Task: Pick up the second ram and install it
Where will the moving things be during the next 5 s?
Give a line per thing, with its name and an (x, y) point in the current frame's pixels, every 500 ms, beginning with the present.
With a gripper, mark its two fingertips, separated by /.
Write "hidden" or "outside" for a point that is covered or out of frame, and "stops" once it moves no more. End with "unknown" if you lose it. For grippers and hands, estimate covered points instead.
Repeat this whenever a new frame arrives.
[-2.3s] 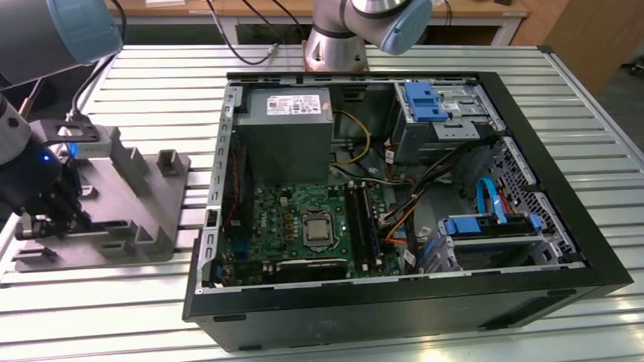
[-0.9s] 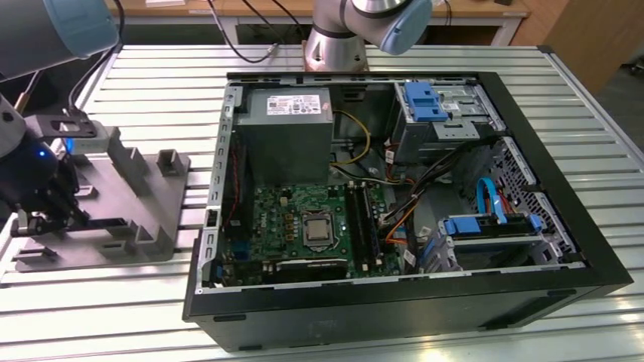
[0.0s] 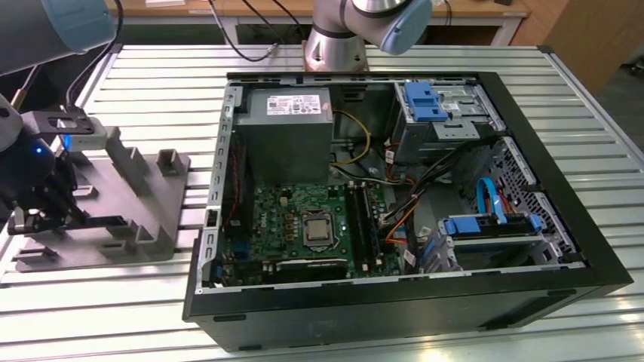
RAM stick: (72, 223) (71, 221) (70, 220) (69, 218) (68, 217) (67, 215) (66, 214) (65, 213) stops
gripper: (81, 231)/(80, 233) (79, 229)/(78, 231) (78, 227)/(77, 229) (77, 226)/(76, 228) (75, 224)/(74, 227) (74, 223)/(73, 225) (73, 222)/(72, 224) (72, 220)/(71, 223) (70, 219)/(70, 221) stops

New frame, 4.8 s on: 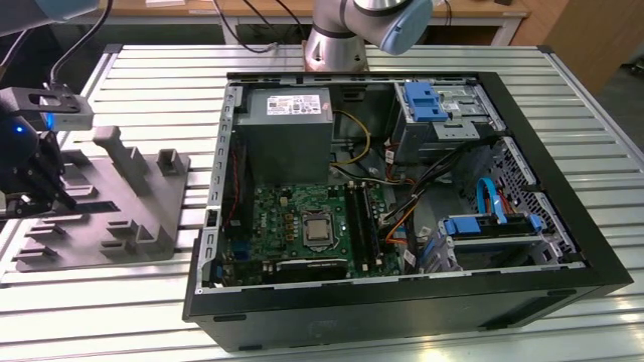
RAM stick: (62, 209) (62, 208) (60, 207) (59, 206) (58, 204) (57, 203) (56, 202) (56, 201) stops
gripper: (69, 217)/(68, 219) (68, 216)/(67, 218) (66, 215)/(66, 217) (65, 213)/(64, 216) (64, 212)/(63, 214) (63, 211)/(62, 213) (62, 210)/(61, 212) (61, 209)/(60, 211) stops

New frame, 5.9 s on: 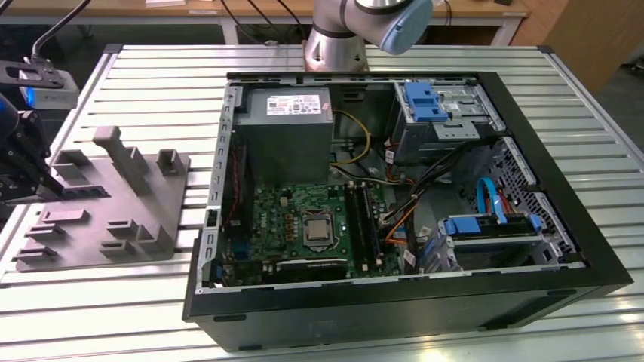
RAM stick: (50, 195) (49, 194) (48, 192) (47, 190) (46, 189) (45, 188) (44, 186) (42, 185) (41, 184) stops
gripper: (55, 203)/(54, 205) (54, 202)/(53, 204) (53, 200)/(52, 203) (51, 199)/(50, 201) (50, 197)/(49, 199) (48, 196)/(47, 198) (47, 194)/(46, 196) (45, 192)/(45, 195) stops

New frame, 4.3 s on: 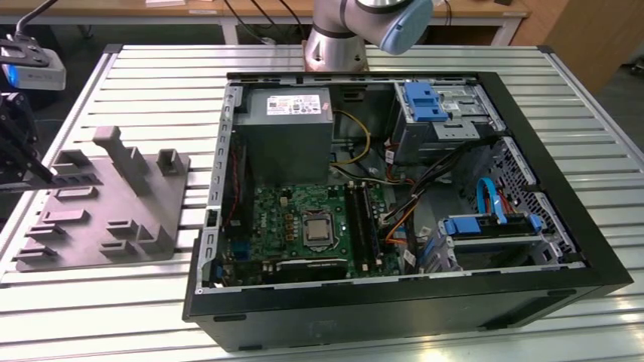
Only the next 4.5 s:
RAM stick: (40, 183) (39, 182) (38, 180) (37, 179) (36, 177) (35, 175) (34, 174) (32, 172) stops
gripper: (44, 190)/(43, 193) (43, 189)/(42, 192) (41, 188)/(41, 190) (40, 187)/(39, 189) (39, 185)/(38, 188) (37, 184)/(37, 186) (36, 182)/(35, 185) (34, 180)/(33, 182) stops

